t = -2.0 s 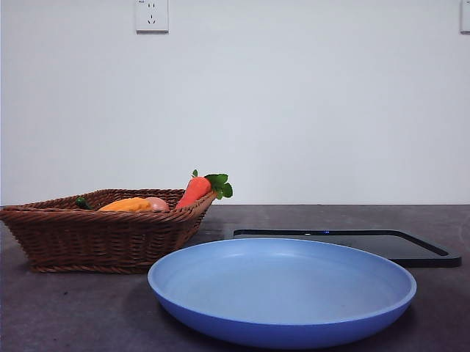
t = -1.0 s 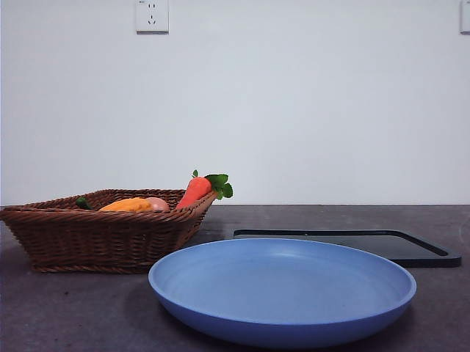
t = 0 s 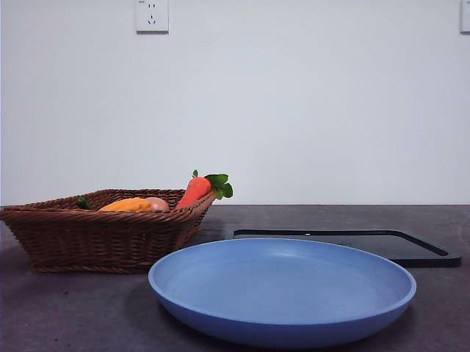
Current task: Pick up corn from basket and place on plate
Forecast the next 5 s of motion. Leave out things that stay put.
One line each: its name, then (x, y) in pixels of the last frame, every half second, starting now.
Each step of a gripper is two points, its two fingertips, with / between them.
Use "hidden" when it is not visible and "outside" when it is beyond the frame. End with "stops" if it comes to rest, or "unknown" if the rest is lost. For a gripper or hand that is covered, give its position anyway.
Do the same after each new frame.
blue plate: (282, 292) (282, 292) (285, 286) (294, 270) (316, 179) (332, 107) (334, 98) (333, 97) (322, 117) (282, 170) (284, 165)
orange corn cob: (126, 210) (126, 210) (126, 210) (126, 210) (126, 210) (126, 210) (129, 210) (131, 210) (156, 115) (232, 79) (254, 147)
left gripper: outside outside outside (0, 44)/(29, 24) (45, 89)/(84, 72) (92, 173)/(136, 167) (111, 211)/(145, 213) (115, 213)/(144, 215) (136, 111)/(173, 111) (209, 79)/(253, 69) (238, 142)/(276, 142)
right gripper: outside (404, 176)/(443, 200) (364, 237)/(397, 253) (371, 228)/(388, 235) (394, 154)/(405, 160) (414, 92)/(425, 101) (417, 84)/(429, 94) (415, 83)/(427, 93) (401, 102)/(410, 109) (359, 161)/(367, 166) (361, 157)/(368, 162)

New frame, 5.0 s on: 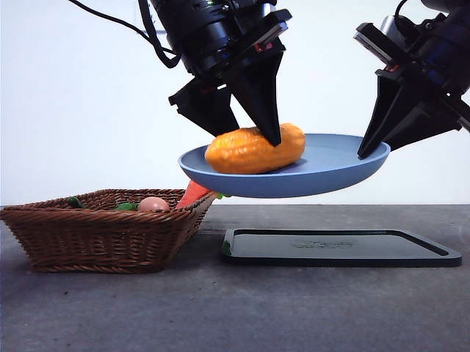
blue plate: (284, 165) (283, 161) (284, 161) (288, 181) (325, 193) (328, 230) (329, 233) stops
orange corn cob: (255, 150) (242, 142) (243, 140) (300, 165) (340, 182) (342, 223) stops
left gripper: (239, 144)/(277, 145) (231, 143)/(277, 149) (231, 131)/(276, 133) (242, 75)/(280, 55) (201, 11)/(240, 17) (192, 0)/(231, 12) (192, 0)/(231, 12) (189, 0)/(228, 14) (188, 0)/(226, 12) (195, 0)/(233, 5) outside
right gripper: (361, 157)/(368, 162) (361, 156)/(368, 161) (362, 156)/(369, 161) (371, 174)/(378, 178) (395, 186)/(401, 190) (392, 223)/(399, 228) (386, 217)/(406, 233) (408, 128)/(433, 143) (438, 7)/(462, 26) (438, 0)/(460, 7) (438, 0)/(460, 7)

